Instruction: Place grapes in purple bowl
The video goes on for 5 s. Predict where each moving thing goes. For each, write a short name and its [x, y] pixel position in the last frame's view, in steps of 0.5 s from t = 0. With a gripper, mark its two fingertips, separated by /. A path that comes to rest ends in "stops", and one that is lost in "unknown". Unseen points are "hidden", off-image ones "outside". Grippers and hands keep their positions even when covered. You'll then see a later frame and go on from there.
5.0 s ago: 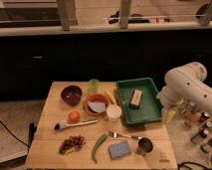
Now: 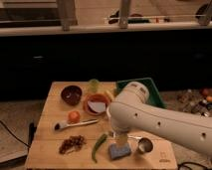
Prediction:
robot's right gripper: [119, 146]/[112, 117] [112, 146]/[106, 118] [104, 146]/[99, 118] [96, 147]/[92, 119] [91, 148]/[87, 120] [85, 149]/[83, 122] [82, 151]/[79, 124] [78, 152]/[76, 125] [74, 152]/[71, 126] [72, 152]/[69, 126] [69, 153]/[67, 127]

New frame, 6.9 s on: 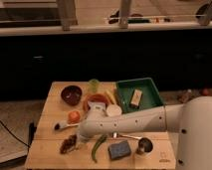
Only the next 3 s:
bunch of red grapes: [72, 143] [72, 144] [72, 146] [72, 143] [72, 139] [73, 134] [73, 129]
robot's right gripper: [74, 146]/[73, 134] [74, 141]/[74, 139] [74, 141]/[74, 139] [71, 139]/[71, 137] [70, 136]/[70, 134] [72, 131]/[72, 129] [72, 125]/[71, 123]

